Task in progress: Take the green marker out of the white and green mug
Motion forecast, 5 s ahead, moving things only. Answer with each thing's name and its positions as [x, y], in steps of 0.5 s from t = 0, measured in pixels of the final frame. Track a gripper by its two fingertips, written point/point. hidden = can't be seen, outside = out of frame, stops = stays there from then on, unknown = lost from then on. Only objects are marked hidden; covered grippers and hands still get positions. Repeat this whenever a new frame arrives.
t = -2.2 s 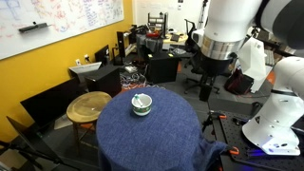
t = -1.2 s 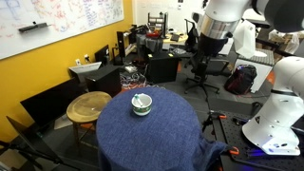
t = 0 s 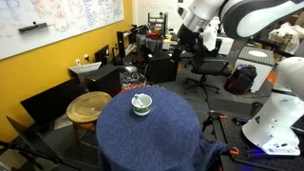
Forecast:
gripper: [175, 53]/[170, 63] [169, 60]/[164, 70] [168, 68]/[163, 78] [168, 69]/[163, 79] [163, 76]/[158, 86] [156, 81]/[151, 91] [150, 84]/[144, 93] [147, 86]/[141, 95] [143, 88]/[136, 98] [139, 91]/[133, 100] [137, 93]/[132, 100]

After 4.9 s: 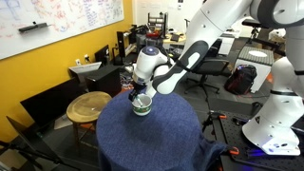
green marker: [140, 102] [139, 102] [139, 102] [139, 101] [138, 99] [136, 96] [135, 93] [136, 97] [146, 103] [156, 109] [162, 112]
gripper: [138, 93]/[132, 100] [137, 94]/[132, 99] [136, 95]/[133, 98] [135, 94]/[134, 96] [132, 91]/[130, 93] [130, 85]/[128, 88] [129, 80]/[127, 83] [127, 85]/[126, 88] [129, 97]/[128, 100] [145, 108]/[145, 111] [149, 108]/[150, 111]

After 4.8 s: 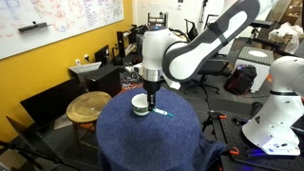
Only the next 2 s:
green marker: [162, 112] [163, 113] [163, 113] [161, 121] [160, 128]
gripper: [149, 107]/[149, 110] [149, 110]/[150, 113] [150, 113]/[152, 116] [150, 113]/[152, 117] [147, 108]/[153, 119]

